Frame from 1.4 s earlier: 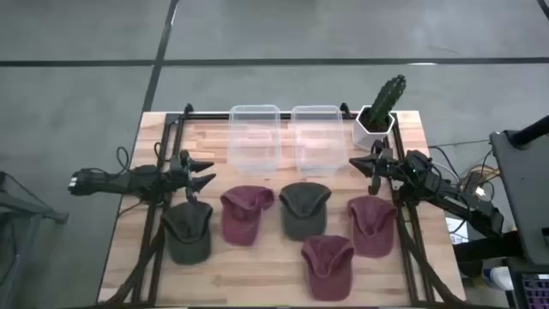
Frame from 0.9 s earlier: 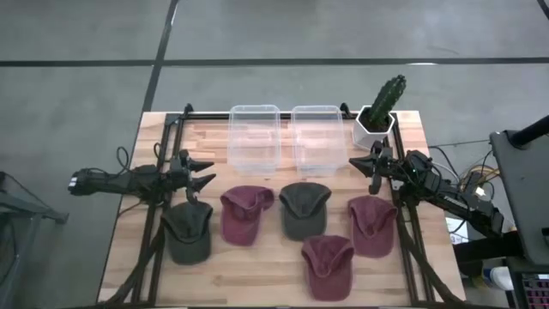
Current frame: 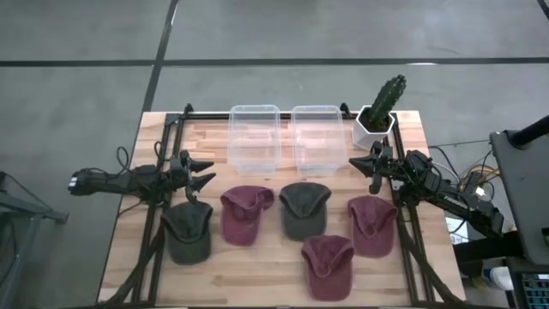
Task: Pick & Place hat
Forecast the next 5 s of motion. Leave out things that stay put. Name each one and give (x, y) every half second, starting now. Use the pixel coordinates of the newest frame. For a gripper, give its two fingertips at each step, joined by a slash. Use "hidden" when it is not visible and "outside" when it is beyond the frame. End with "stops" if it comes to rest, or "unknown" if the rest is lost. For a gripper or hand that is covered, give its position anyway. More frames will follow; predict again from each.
robot's right gripper: (349, 160)/(349, 160) (356, 173)/(356, 173) (369, 178)/(369, 178) (365, 186)/(365, 186) (356, 205)/(356, 205) (341, 219)/(341, 219) (329, 215)/(330, 213) (323, 220)/(330, 214) (318, 218)/(327, 212) (320, 216)/(330, 211) (316, 217)/(326, 213)

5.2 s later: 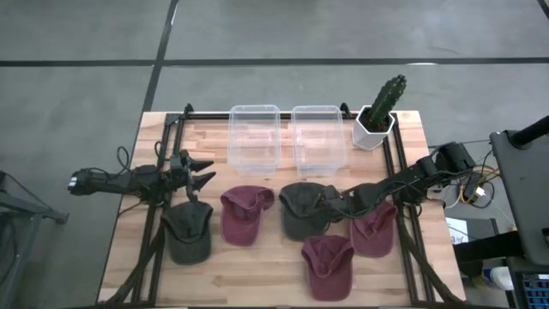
dark gray cap: (305, 210) (301, 207) (300, 198) (309, 165) (318, 132) (321, 126) (320, 131) (317, 136) (314, 142) (314, 147) (314, 147)
robot's right gripper: (314, 218)/(322, 214) (316, 215)/(317, 215) (318, 205)/(318, 205) (329, 159)/(329, 159) (342, 127)/(342, 127) (334, 136)/(334, 136) (333, 141)/(334, 141) (330, 144)/(332, 143) (330, 144)/(336, 142) (333, 158)/(337, 155) (344, 197)/(347, 194)

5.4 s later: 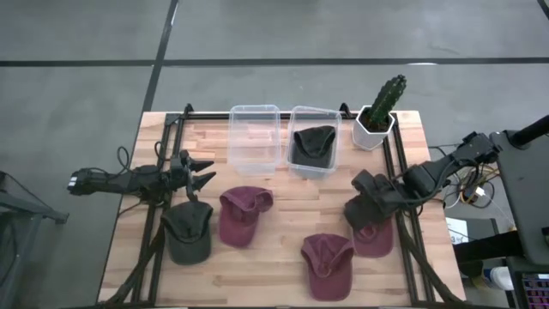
robot's left gripper: (214, 165)/(217, 175) (210, 156)/(212, 166) (215, 152)/(219, 162) (207, 157)/(212, 167) (180, 191)/(188, 198) (194, 210)/(202, 216) (188, 227)/(198, 232) (170, 241)/(181, 246) (162, 233)/(174, 236) (164, 232)/(176, 235) (169, 235)/(177, 237)
robot's right gripper: (347, 205)/(349, 203) (350, 193)/(352, 191) (362, 179)/(363, 176) (361, 184)/(361, 181) stops

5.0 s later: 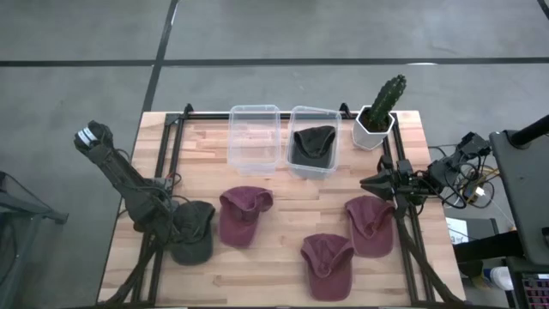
dark gray cap: (190, 232) (187, 237) (182, 239) (219, 191) (256, 154) (282, 138) (290, 129) stops
robot's left gripper: (169, 235)/(177, 237) (169, 237)/(170, 237) (164, 231)/(165, 231) (203, 193)/(203, 193) (240, 160)/(241, 160) (266, 142)/(266, 143) (273, 133)/(274, 133) stops
robot's right gripper: (361, 186)/(360, 183) (361, 185)/(360, 183) (361, 185)/(360, 183) (361, 185)/(361, 182) (360, 183)/(359, 180) (351, 171)/(352, 164) (334, 156)/(340, 144) (316, 145)/(326, 132) (305, 141)/(315, 130) (305, 130)/(309, 126) (309, 127)/(309, 127)

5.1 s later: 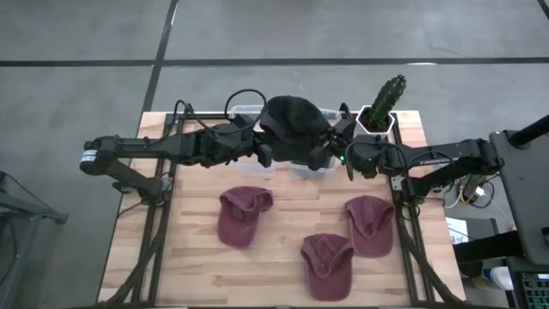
dark gray cap: (293, 129) (295, 128) (306, 123) (315, 125) (314, 130) (312, 134) (311, 135) (311, 136) (311, 139) stops
robot's left gripper: (274, 133)/(275, 134) (272, 131)/(276, 134) (258, 123)/(267, 132) (234, 119)/(244, 128) (236, 120)/(244, 131) (221, 123)/(230, 132) (215, 124)/(223, 134) stops
robot's right gripper: (309, 127)/(309, 127) (310, 126)/(310, 126) (321, 117)/(321, 117) (328, 120)/(328, 120) (328, 124)/(328, 124) (322, 130)/(323, 130) (320, 132)/(322, 132) (320, 135)/(327, 135) (322, 135)/(328, 134) (332, 132)/(338, 131) (332, 134)/(335, 134)

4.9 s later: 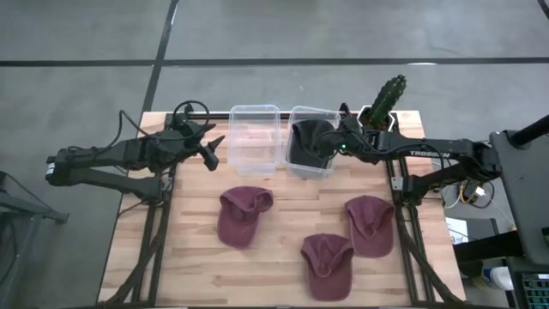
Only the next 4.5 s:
robot's right gripper: (332, 134)/(335, 133) (333, 135)/(334, 135) (337, 174)/(337, 174) (373, 210)/(373, 210) (386, 231)/(391, 229) (386, 236)/(399, 235) (387, 231)/(401, 230) (381, 235)/(394, 234) (386, 234)/(390, 233) (391, 232)/(391, 232)

